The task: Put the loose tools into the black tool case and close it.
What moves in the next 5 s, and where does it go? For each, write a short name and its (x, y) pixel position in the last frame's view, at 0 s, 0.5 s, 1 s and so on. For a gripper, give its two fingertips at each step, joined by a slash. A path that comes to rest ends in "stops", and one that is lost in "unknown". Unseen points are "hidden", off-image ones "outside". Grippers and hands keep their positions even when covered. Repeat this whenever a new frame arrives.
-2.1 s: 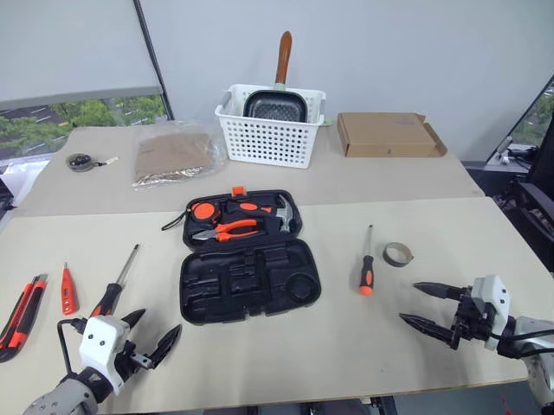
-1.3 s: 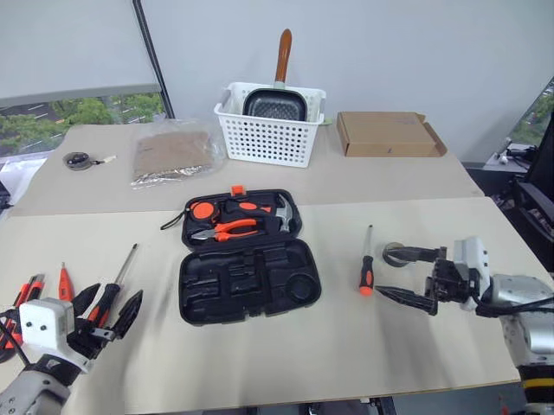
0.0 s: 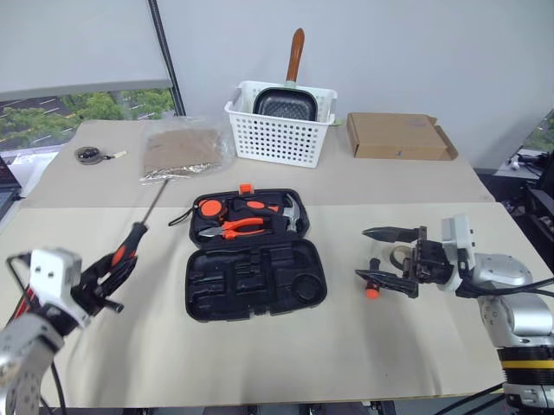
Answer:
black and orange screwdriver: (137, 232) (218, 248) (236, 257) (234, 255) stops
left gripper: (124, 251)/(137, 256) (196, 249)/(200, 258) (214, 254)/(215, 263) (213, 253)/(215, 264) (213, 246)/(217, 263) (214, 231)/(221, 261) (223, 230)/(230, 256) (239, 244)/(242, 249) (231, 243)/(234, 247) (230, 246)/(234, 249) (226, 248)/(230, 251)
right gripper: (362, 232)/(355, 271) (376, 240)/(365, 276) (381, 241)/(369, 278) (381, 239)/(369, 276) (381, 238)/(371, 275) (382, 238)/(371, 274) (382, 239)/(371, 275) (382, 242)/(370, 278) (381, 239)/(367, 276) (381, 245)/(366, 280) (383, 245)/(367, 280)

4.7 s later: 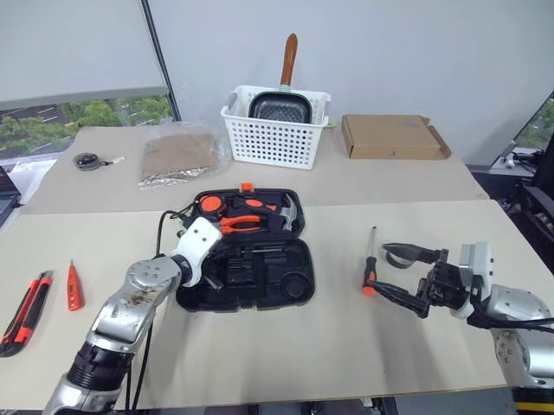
black and orange screwdriver: (368, 265) (368, 265) (368, 265) (368, 265) (367, 263) (366, 251) (325, 247) (262, 255) (257, 259) stops
left gripper: (233, 247)/(236, 251) (221, 248)/(225, 251) (178, 253)/(191, 261) (185, 253)/(199, 287) (205, 256)/(216, 304) (208, 260)/(221, 305) (178, 277)/(203, 312) (137, 302)/(178, 326) (133, 304)/(176, 328) (132, 302)/(174, 327) (131, 300)/(172, 326)
right gripper: (382, 246)/(366, 281) (383, 244)/(368, 280) (381, 244)/(369, 279) (379, 255)/(356, 282) (377, 262)/(353, 275) (377, 255)/(362, 262) (336, 248)/(330, 258) (274, 247)/(274, 261) (269, 250)/(269, 263) (263, 232)/(263, 253) (255, 242)/(256, 255)

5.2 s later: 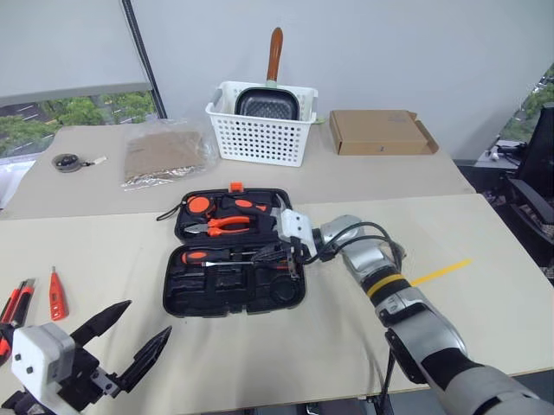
orange voltage tester pen: (59, 295) (59, 295) (59, 295) (60, 294) (63, 290) (88, 265) (172, 219) (206, 255) (211, 265) stops
left gripper: (131, 300)/(171, 326) (119, 300)/(162, 321) (42, 286)/(96, 281) (38, 285)/(79, 280) (55, 297)/(71, 295) (80, 273)/(96, 270) (163, 224)/(174, 231) (193, 251)/(196, 265) (197, 260)/(198, 273) (197, 265)/(197, 277) (197, 265)/(197, 278)
right gripper: (252, 257)/(254, 261) (252, 257)/(254, 261) (280, 215)/(278, 239) (312, 202)/(310, 238) (335, 196)/(331, 233) (335, 202)/(333, 240) (338, 210)/(336, 248) (349, 222)/(345, 260) (354, 225)/(348, 264) (351, 226)/(348, 265) (346, 228)/(344, 270)

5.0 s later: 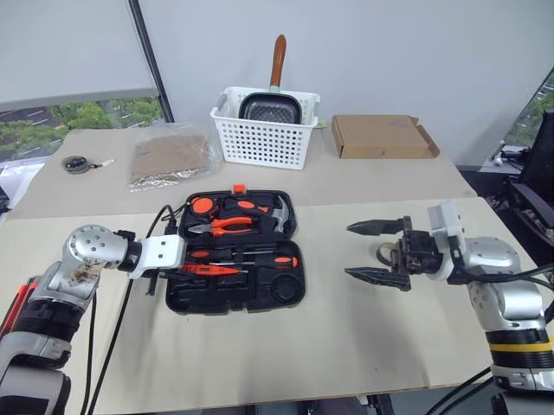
orange and black utility knife: (19, 317) (19, 317) (19, 317) (19, 317) (19, 317) (19, 317) (19, 317) (19, 317) (21, 316) (25, 315) (134, 280)
left gripper: (197, 265)/(197, 278) (196, 266)/(194, 278) (205, 262)/(204, 276) (216, 259)/(217, 267) (210, 263)/(213, 267) (162, 248)/(169, 251) (115, 233)/(125, 236) (0, 316)/(21, 313) (0, 316)/(30, 310) (14, 317)/(39, 315) (125, 276)/(136, 289)
right gripper: (346, 228)/(344, 270) (345, 228)/(343, 270) (343, 229)/(341, 270) (341, 229)/(338, 270) (339, 228)/(336, 270) (335, 225)/(332, 268) (331, 222)/(329, 265) (308, 212)/(314, 258) (306, 214)/(313, 259) (309, 215)/(315, 260) (321, 222)/(325, 265)

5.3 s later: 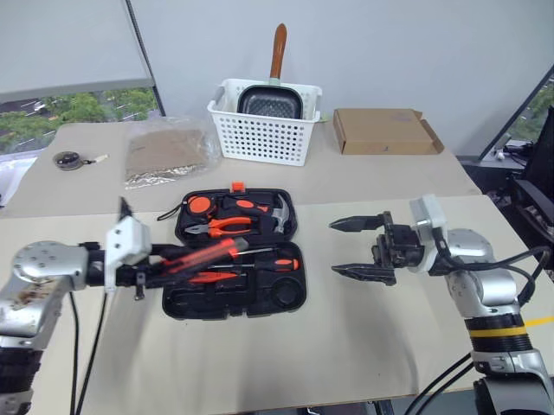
orange and black utility knife: (199, 259) (214, 290) (217, 295) (221, 300) (221, 301) (223, 301) (229, 300) (230, 298) (229, 299) stops
left gripper: (192, 251)/(195, 274) (203, 284)/(205, 302) (207, 288)/(209, 307) (215, 265)/(218, 305) (231, 275)/(232, 296) (243, 288)/(242, 292) (242, 291)/(241, 295) (248, 286)/(247, 290) (246, 272)/(248, 293) (244, 258)/(249, 297) (241, 253)/(248, 303)
right gripper: (329, 226)/(331, 267) (335, 229)/(335, 272) (336, 228)/(335, 272) (337, 229)/(336, 271) (337, 229)/(336, 271) (337, 229)/(336, 271) (337, 228)/(335, 271) (338, 227)/(337, 271) (361, 237)/(356, 272) (385, 246)/(376, 274) (383, 255)/(377, 269)

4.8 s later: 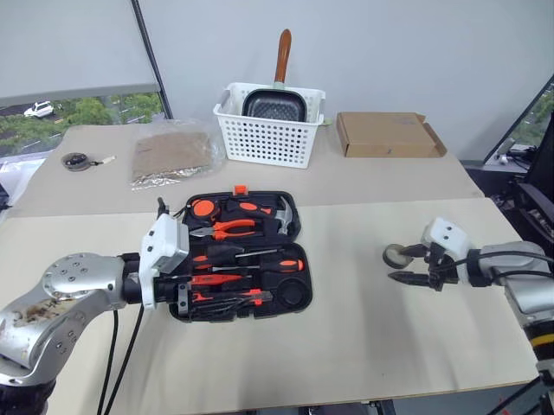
roll of black tape: (397, 256) (359, 262) (316, 271) (300, 285) (296, 289) (295, 288) (294, 290) stops
left gripper: (243, 250)/(250, 299) (236, 257)/(245, 306) (229, 262)/(241, 309) (223, 260)/(237, 305) (220, 261)/(235, 306) (218, 262)/(233, 307) (206, 259)/(222, 300) (188, 252)/(205, 287) (189, 241)/(203, 267) (207, 234)/(216, 249) (225, 227)/(229, 230)
right gripper: (399, 252)/(388, 275) (355, 263)/(350, 274) (314, 276)/(311, 284) (298, 287)/(296, 303) (285, 276)/(293, 321) (298, 272)/(301, 292) (305, 270)/(305, 273) (300, 257)/(301, 260) (302, 252)/(303, 256) (307, 252)/(308, 255) (313, 252)/(313, 255)

